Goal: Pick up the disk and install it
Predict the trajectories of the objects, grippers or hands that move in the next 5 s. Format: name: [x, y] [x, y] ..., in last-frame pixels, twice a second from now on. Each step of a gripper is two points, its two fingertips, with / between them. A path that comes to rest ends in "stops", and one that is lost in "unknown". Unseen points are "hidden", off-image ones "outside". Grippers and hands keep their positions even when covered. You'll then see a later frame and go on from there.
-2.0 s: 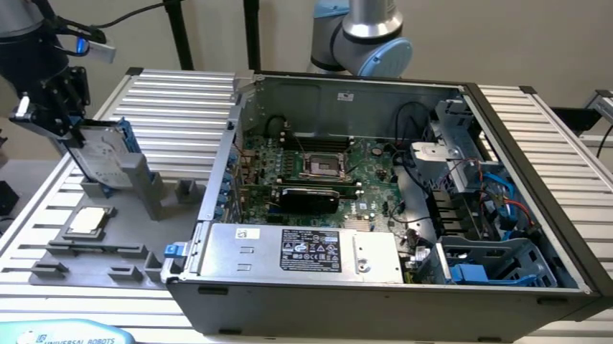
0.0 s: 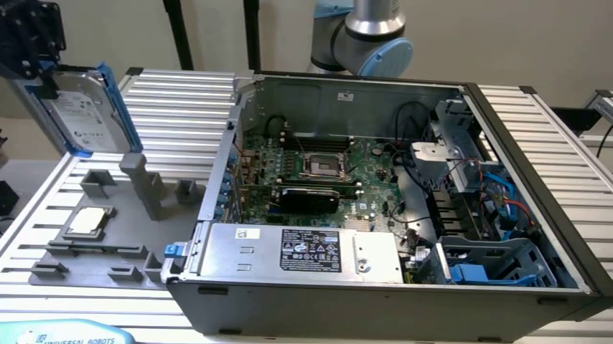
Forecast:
hard disk in blue caddy: [88, 112] [90, 99] [96, 85] [106, 72] [117, 57] [130, 43] [145, 32] [161, 27] [176, 28] [191, 31] [207, 35]
gripper: [60, 91]/[51, 100] [61, 76]/[52, 86] [69, 62]/[60, 71] [80, 47]/[71, 56] [91, 31]/[82, 40] [102, 13]/[93, 22] outside/[106, 6] outside/[122, 1] outside/[138, 4] outside/[154, 7] [176, 1]/[170, 10]

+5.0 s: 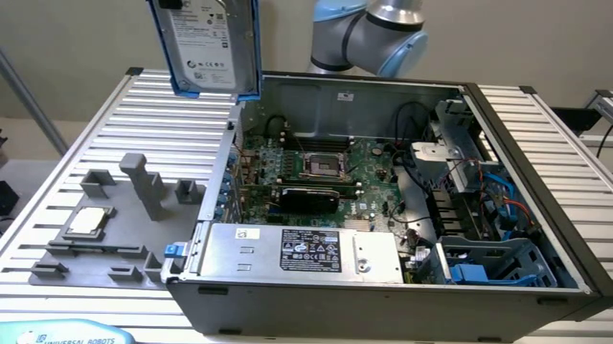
hard disk in blue caddy: [207, 35] [223, 38] [241, 41] [261, 44] [281, 48] [301, 51] [325, 55] [352, 60] [375, 65] [397, 71] [416, 78]
gripper: [176, 1]/[170, 10] [192, 4]/[187, 14] [211, 7]/[206, 17] [231, 10]/[227, 21] [252, 14]/[249, 25] [274, 17]/[272, 29] [296, 21]/[296, 33] [319, 25]/[320, 37] [342, 30]/[344, 42] [362, 36]/[365, 49] [381, 44]/[385, 58]

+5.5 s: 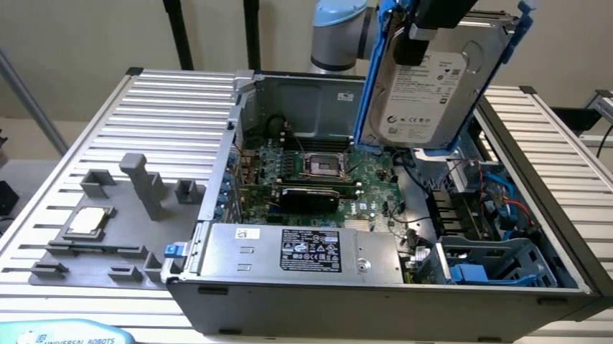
hard disk in blue caddy: [434, 84] [458, 94] [481, 104] [500, 114] [521, 125] [541, 135] [556, 144] [570, 152] stops
gripper: [401, 52]/[405, 67] [421, 61]/[427, 76] [443, 70]/[450, 87] [465, 80]/[474, 98] [489, 92]/[499, 110] [514, 103]/[527, 123] [539, 113]/[553, 134] [552, 122]/[567, 144] stops

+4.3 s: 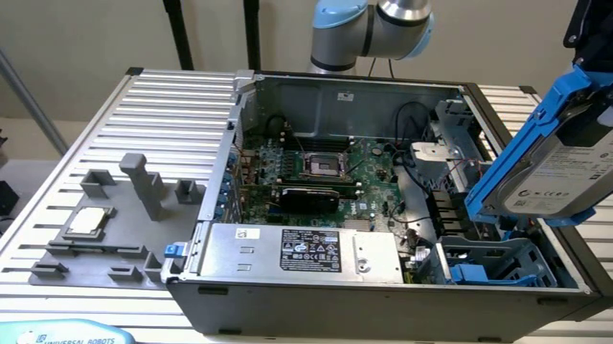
hard disk in blue caddy: [573, 154] [573, 154] [568, 158] [561, 165] [556, 172] [551, 178] [546, 184] [540, 191] [536, 195] [532, 199] [528, 202]
gripper: [553, 123]/[569, 144] [553, 123]/[569, 144] [551, 126]/[566, 148] [544, 135]/[558, 157] [536, 145]/[550, 166] [530, 154]/[543, 175] [527, 161]/[540, 182] [523, 167]/[535, 188] [521, 169]/[533, 190] [517, 174]/[528, 195] [515, 178]/[526, 199]

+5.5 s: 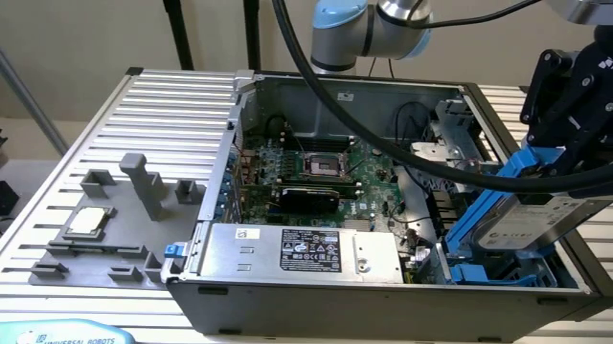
hard disk in blue caddy: [527, 204] [525, 207] [523, 210] [521, 212] [518, 215] [514, 219] [510, 223] [506, 226] [504, 229] [501, 231] [498, 234]
gripper: [515, 181]/[526, 202] [514, 183]/[525, 204] [513, 185]/[524, 206] [512, 188]/[523, 209] [509, 191]/[520, 212] [506, 195]/[516, 216] [502, 200]/[512, 220] [499, 203]/[509, 224] [496, 206]/[505, 226] [493, 207]/[502, 227] [490, 208]/[498, 228]

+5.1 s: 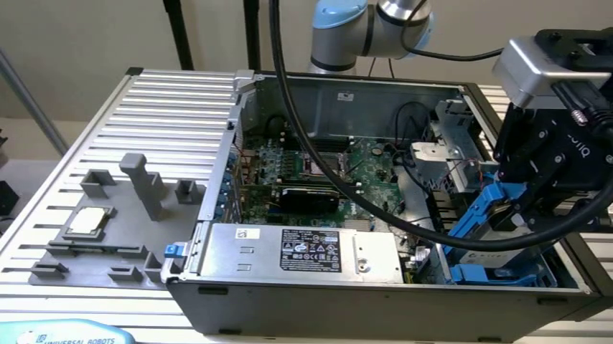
hard disk in blue caddy: [497, 234] [494, 237] [491, 239] [488, 241] [487, 241] [483, 253] [476, 270] stops
gripper: [489, 208]/[498, 228] [486, 211]/[494, 231] [484, 214]/[492, 233] [481, 215]/[489, 234] [479, 215]/[487, 235] [478, 215]/[487, 236] [480, 212]/[491, 238] [491, 212]/[503, 238] stops

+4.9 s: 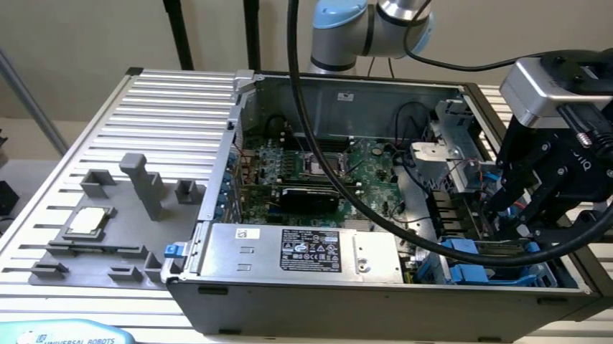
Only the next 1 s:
gripper: [491, 212]/[503, 238] [495, 211]/[507, 237] [512, 210]/[524, 235]

